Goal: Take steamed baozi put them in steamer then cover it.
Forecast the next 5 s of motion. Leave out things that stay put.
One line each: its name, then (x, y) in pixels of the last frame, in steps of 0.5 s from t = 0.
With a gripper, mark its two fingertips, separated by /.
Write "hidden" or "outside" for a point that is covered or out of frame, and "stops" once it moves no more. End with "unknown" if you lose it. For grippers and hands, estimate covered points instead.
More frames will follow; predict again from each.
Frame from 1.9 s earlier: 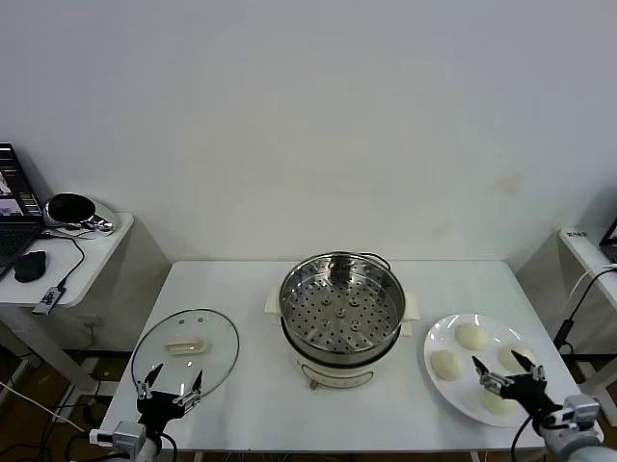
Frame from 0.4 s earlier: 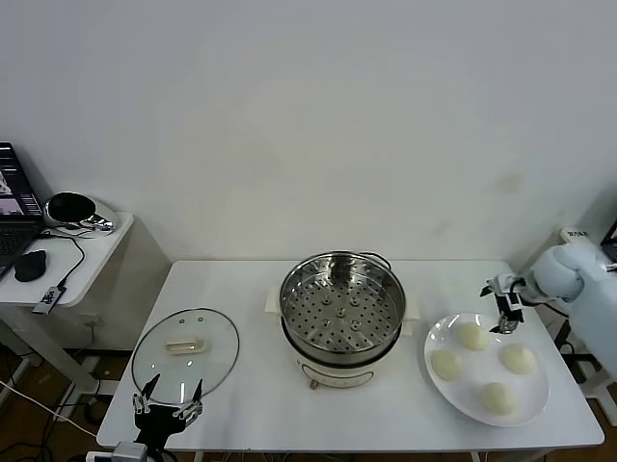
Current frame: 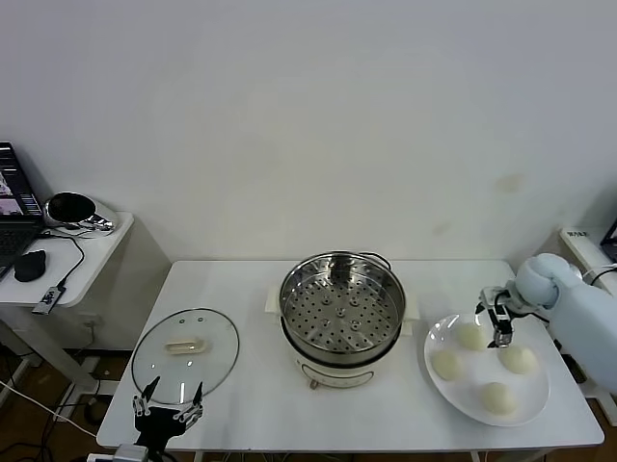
white baozi: (471, 336) (471, 334) (470, 336) (470, 335) (467, 303) (411, 259) (361, 250) (342, 266) (338, 278) (338, 282) (336, 283)
robot's left gripper: (161, 374)/(204, 380) (164, 373)/(206, 380) (165, 373)/(208, 380) (167, 374)/(209, 380) (172, 369)/(214, 376) (166, 364)/(210, 370) (168, 364)/(211, 371) (168, 367)/(211, 372) (169, 369)/(213, 375) (172, 370)/(214, 375) (175, 367)/(218, 373)
robot's right gripper: (476, 319)/(486, 351) (472, 322)/(480, 354) (473, 321)/(479, 351) (474, 325)/(477, 344) (463, 281)/(466, 302) (390, 234)/(398, 254) (341, 245)/(359, 260) (330, 268)/(351, 275) (331, 276)/(352, 282) (326, 274)/(355, 283) (330, 248)/(360, 270)

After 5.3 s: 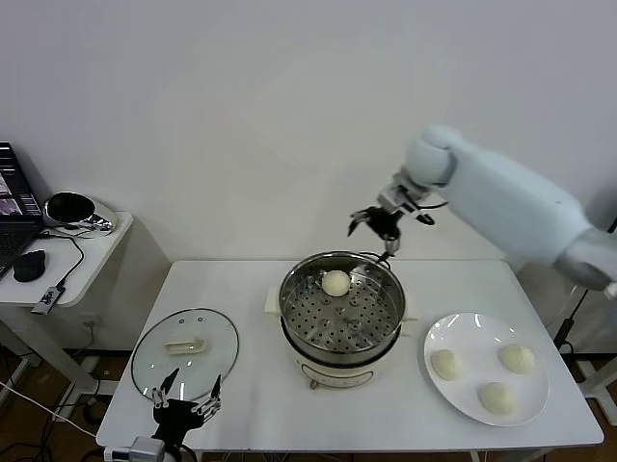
white baozi: (445, 364) (445, 364) (445, 364) (445, 364) (445, 364) (445, 364) (446, 360) (450, 335) (426, 284) (359, 270) (313, 290)
robot's left gripper: (181, 366)/(223, 373) (182, 366)/(223, 374) (179, 370)/(221, 378) (181, 371)/(222, 379) (181, 375)/(222, 382) (182, 376)/(223, 384) (183, 377)/(224, 384) (186, 371)/(227, 379) (173, 363)/(215, 369) (165, 361)/(208, 366) (163, 356)/(207, 360)
robot's right gripper: (375, 234)/(394, 265) (442, 269)/(451, 304) (449, 310)/(457, 345) (449, 334)/(457, 369) (446, 343)/(453, 377) (446, 347)/(453, 381) (447, 350)/(451, 374) (456, 315)/(460, 339) (413, 260)/(418, 286) (345, 260)/(351, 284) (308, 285)/(315, 308)

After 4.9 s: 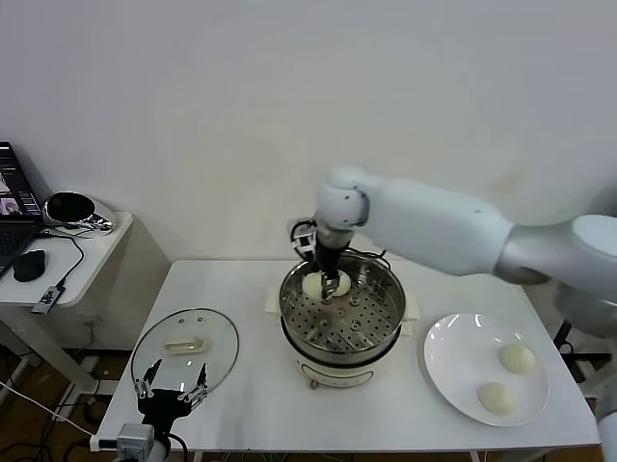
white baozi: (316, 286) (302, 305) stops
white baozi: (498, 398) (498, 398) (498, 398) (498, 398) (498, 398) (498, 398) (498, 398) (498, 398) (497, 396) (497, 376) (454, 316)
robot's left gripper: (163, 357)/(207, 361) (164, 354)/(208, 359) (171, 354)/(215, 358) (168, 360)/(212, 364) (169, 366)/(213, 370) (172, 373)/(215, 377) (172, 376)/(215, 380) (173, 377)/(215, 382) (174, 378)/(217, 383) (175, 375)/(217, 379) (170, 368)/(214, 372)
robot's right gripper: (312, 281)/(319, 303) (302, 294)/(309, 317) (315, 281)/(324, 313) (404, 271)/(416, 307) (467, 328)/(482, 367) (484, 363)/(500, 402) (489, 372)/(505, 411) (493, 377)/(508, 415) (492, 382)/(504, 412) (493, 366)/(501, 391) (438, 291)/(446, 314)

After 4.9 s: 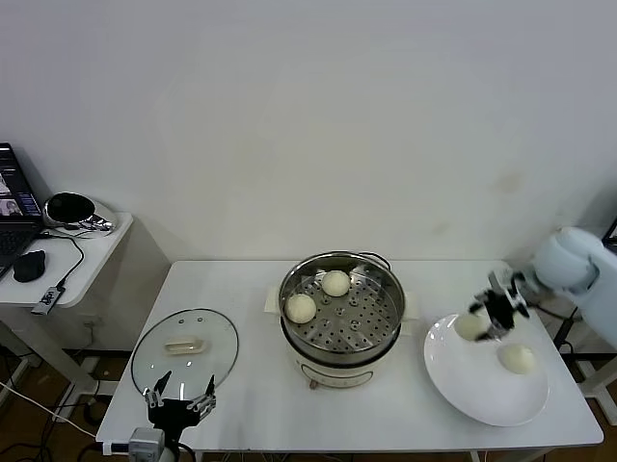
white baozi: (470, 326) (388, 272) (343, 290) (337, 312) (337, 331) stops
robot's left gripper: (173, 369)/(215, 373) (168, 361)/(212, 364) (166, 358)/(211, 360) (166, 356)/(211, 358) (167, 355)/(212, 356) (167, 354)/(212, 356) (174, 349)/(218, 351) (174, 352)/(218, 354) (175, 357)/(218, 359) (174, 363)/(218, 365) (175, 365)/(218, 367)
robot's right gripper: (456, 304)/(463, 328) (371, 263)/(389, 283) (328, 289)/(354, 297) (325, 316)/(351, 316) (324, 335)/(350, 333) (321, 321)/(360, 324) (376, 260)/(402, 289) (468, 276)/(478, 311) (502, 316)/(509, 351) (509, 327)/(515, 361) (510, 334)/(519, 367)

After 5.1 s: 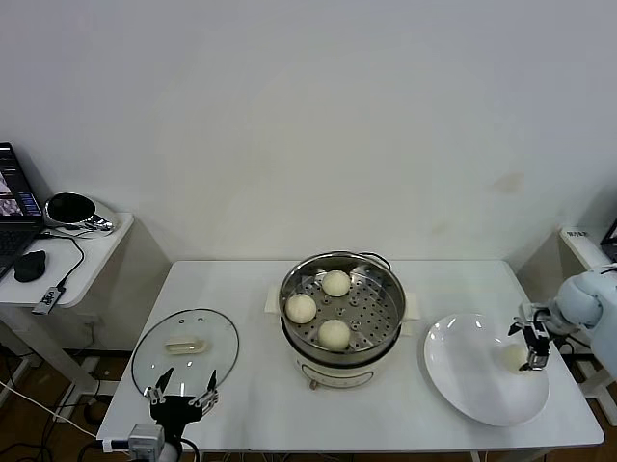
white baozi: (517, 358) (513, 347) (510, 336) (506, 325) (433, 276) (370, 272) (363, 298) (363, 304) stops
robot's left gripper: (175, 366)/(218, 368) (176, 367)/(219, 369) (177, 366)/(219, 369) (182, 361)/(224, 364) (176, 357)/(218, 360) (172, 353)/(215, 355) (171, 352)/(215, 354) (172, 353)/(215, 355) (175, 354)/(218, 355) (177, 356)/(220, 357) (157, 349)/(203, 351)
robot's right gripper: (511, 336)/(520, 370) (513, 340)/(523, 374) (516, 344)/(523, 367) (500, 309)/(505, 331) (426, 256)/(432, 279) (369, 265)/(376, 286) (361, 290)/(369, 310) (361, 283)/(371, 313) (387, 251)/(387, 286) (446, 213)/(424, 243) (495, 240)/(460, 250)

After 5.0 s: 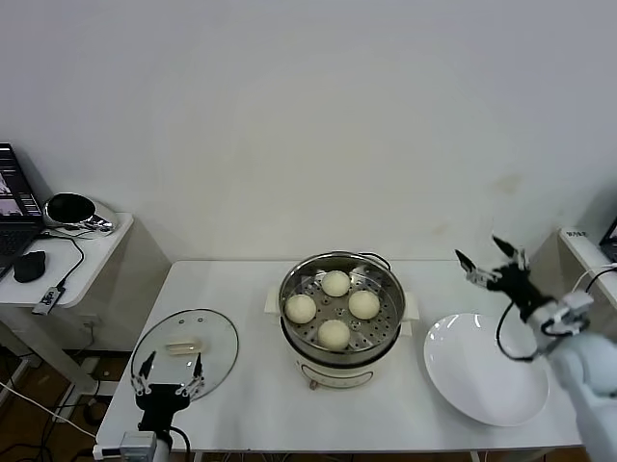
robot's left gripper: (157, 349)/(203, 351) (155, 326)/(190, 343) (168, 320)/(181, 344) (163, 320)/(171, 345) (165, 323)/(173, 348) (169, 318)/(177, 344) (172, 312)/(181, 336) (172, 306)/(182, 330) (177, 310)/(185, 327) (179, 321)/(181, 325) (174, 319)/(175, 321)
robot's right gripper: (495, 240)/(460, 250) (520, 300)/(485, 295) (526, 322)/(489, 315) (529, 327)/(492, 320) (533, 331)/(496, 323) (533, 334)/(496, 325) (536, 336)/(498, 327) (536, 337)/(499, 328) (537, 339)/(499, 329) (538, 341)/(500, 332) (539, 335)/(501, 326)

